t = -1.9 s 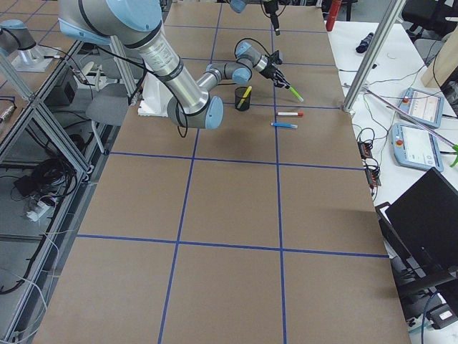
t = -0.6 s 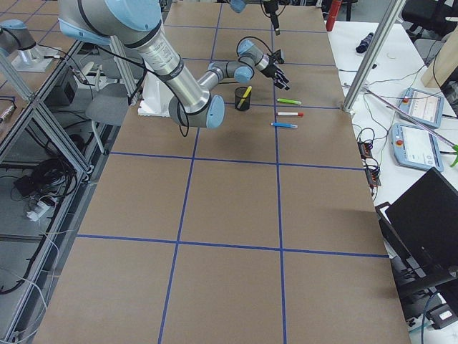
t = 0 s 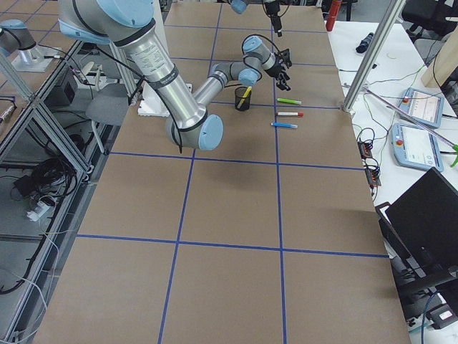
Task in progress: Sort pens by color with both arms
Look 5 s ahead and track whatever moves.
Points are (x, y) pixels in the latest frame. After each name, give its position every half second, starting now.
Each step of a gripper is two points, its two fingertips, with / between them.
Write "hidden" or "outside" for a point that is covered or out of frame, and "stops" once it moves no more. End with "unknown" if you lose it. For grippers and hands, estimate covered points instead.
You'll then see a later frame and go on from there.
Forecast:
robot's left gripper: (276, 33)/(279, 37) (267, 43)/(272, 48) (260, 62)/(267, 68) (254, 72)/(263, 79) (247, 81)/(255, 89) (246, 85)/(254, 91) (246, 85)/(252, 91) (245, 85)/(251, 90) (246, 86)/(252, 92) (247, 88)/(251, 92) (248, 90)/(249, 91)
robot's right gripper: (288, 80)/(289, 89) (290, 98)/(290, 112) (295, 115)/(291, 132) (296, 121)/(292, 139) (296, 123)/(292, 140) (296, 124)/(292, 141) stops

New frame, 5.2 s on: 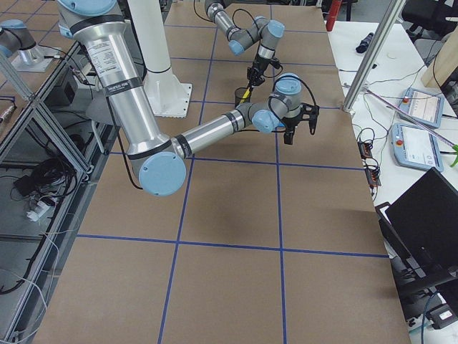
yellow marker: (244, 97) (250, 87) (256, 77) (271, 72) (286, 67) hidden hidden hidden hidden hidden hidden
robot's left gripper: (248, 89)/(249, 91) (250, 82)/(251, 83) (260, 66)/(262, 67) (280, 52)/(282, 52) (290, 50)/(292, 51) (286, 60)/(287, 61) (286, 69)/(287, 70) (291, 69)/(292, 70) (292, 72)/(293, 73) (293, 74)/(294, 75) (292, 76)/(293, 77)

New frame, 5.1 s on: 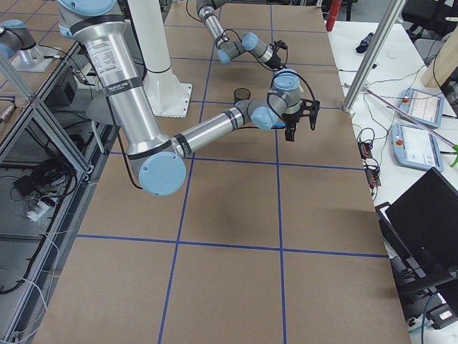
robot's left gripper: (291, 76)/(293, 77) (288, 76)/(292, 79) (284, 73)/(290, 77) (280, 54)/(282, 62) (276, 31)/(274, 40) (270, 12)/(267, 20) (264, 4)/(261, 10) (260, 4)/(257, 9) (259, 4)/(257, 9) stops
robot's right gripper: (296, 123)/(292, 140) (296, 123)/(292, 141) (296, 122)/(292, 140) (298, 123)/(295, 141) (297, 141)/(298, 159) (290, 171)/(297, 189) (279, 193)/(286, 214) (274, 198)/(280, 221) (273, 200)/(279, 222) (271, 200)/(276, 223) (269, 202)/(274, 225)

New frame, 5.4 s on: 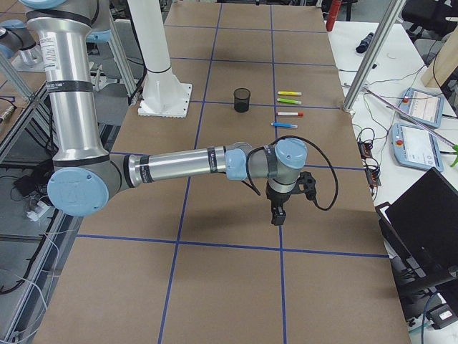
robot's right gripper: (269, 200)/(274, 222) (262, 203)/(265, 226) (259, 202)/(262, 225) (259, 201)/(261, 224) (259, 202)/(261, 225) (260, 202)/(263, 225) (259, 205)/(262, 228) (257, 206)/(261, 229) (257, 204)/(260, 228) (258, 202)/(262, 226) (259, 200)/(263, 224)

